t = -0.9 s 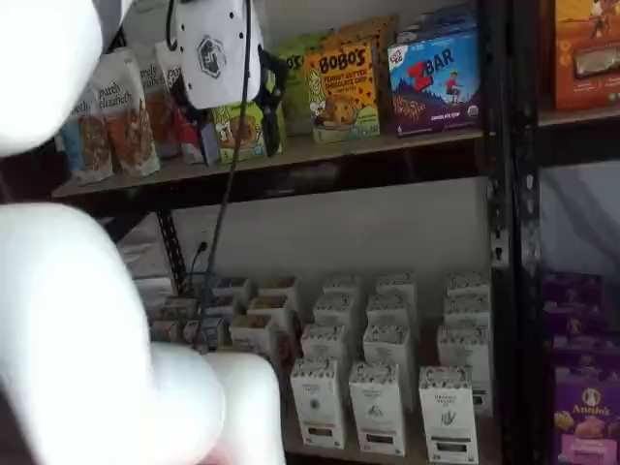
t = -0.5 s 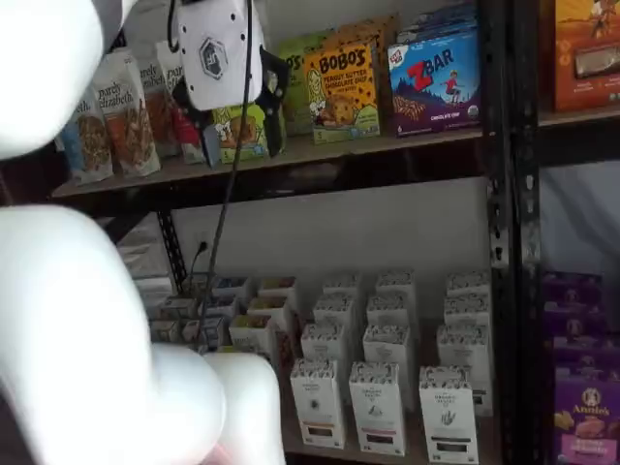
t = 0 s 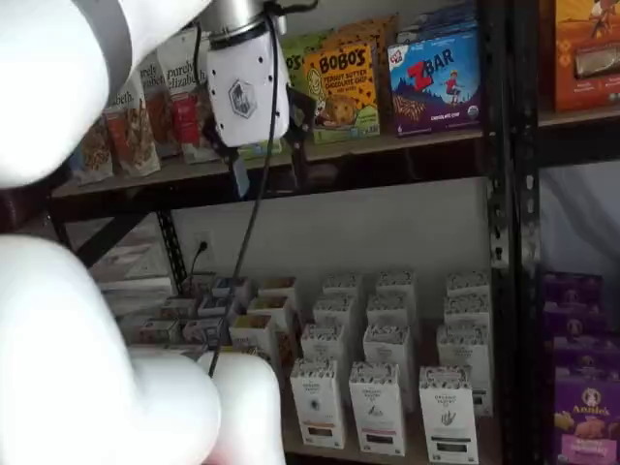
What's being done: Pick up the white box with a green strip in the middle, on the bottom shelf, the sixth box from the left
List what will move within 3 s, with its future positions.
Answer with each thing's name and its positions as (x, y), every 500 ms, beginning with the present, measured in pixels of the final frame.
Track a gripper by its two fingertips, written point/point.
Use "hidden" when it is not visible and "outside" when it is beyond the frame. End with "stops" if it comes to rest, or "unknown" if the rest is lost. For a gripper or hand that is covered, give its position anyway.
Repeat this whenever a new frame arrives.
gripper: (245, 186)/(299, 178) (277, 246)/(328, 242) (297, 298)/(344, 296) (321, 322)/(366, 319) (333, 342)/(377, 339) (348, 360)/(390, 358) (372, 375)/(413, 374)

